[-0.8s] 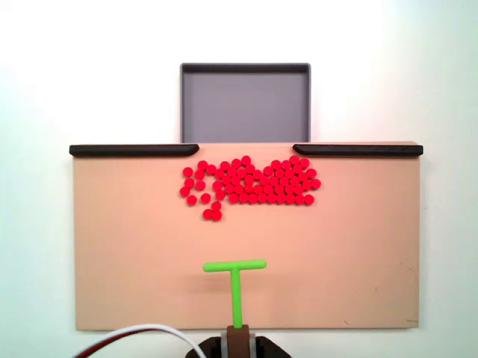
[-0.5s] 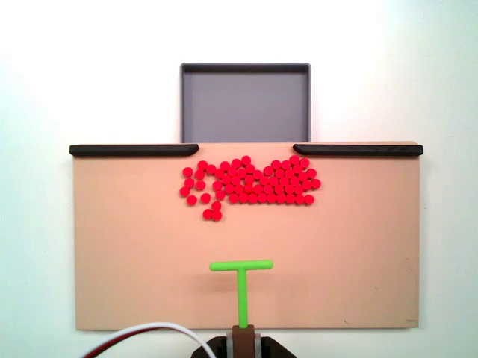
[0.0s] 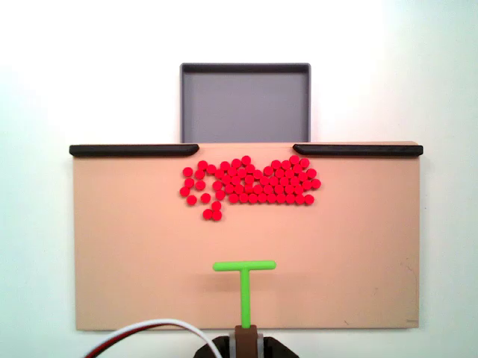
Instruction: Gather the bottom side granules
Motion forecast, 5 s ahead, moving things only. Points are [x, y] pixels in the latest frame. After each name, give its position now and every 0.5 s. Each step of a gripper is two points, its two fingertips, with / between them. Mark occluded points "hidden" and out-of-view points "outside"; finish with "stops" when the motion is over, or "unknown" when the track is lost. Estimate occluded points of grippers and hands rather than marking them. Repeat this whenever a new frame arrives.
green T-shaped pusher with brown handle: [245, 310] [245, 310] [245, 310] [245, 310] [243, 311] [216, 301] [214, 290] [213, 279] [210, 266] [207, 252] [205, 240]
black robot gripper: [228, 336]/[264, 337] [228, 336]/[264, 337] [228, 336]/[264, 337] [228, 336]/[264, 337] [226, 336]/[261, 337] [198, 321]/[232, 323] [196, 310]/[230, 312] [195, 298]/[228, 301] [192, 285]/[225, 287] [189, 271]/[222, 273] [187, 259]/[220, 261]

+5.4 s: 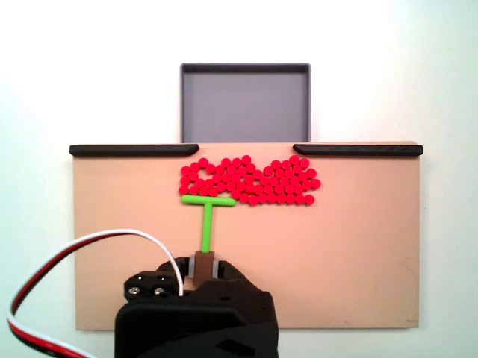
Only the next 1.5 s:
green T-shaped pusher with brown handle: [207, 239] [211, 272] [232, 308] [253, 319]
black robot gripper: [187, 257]/[221, 261] [192, 292]/[226, 296] [212, 330]/[248, 334] [235, 343]/[271, 346]

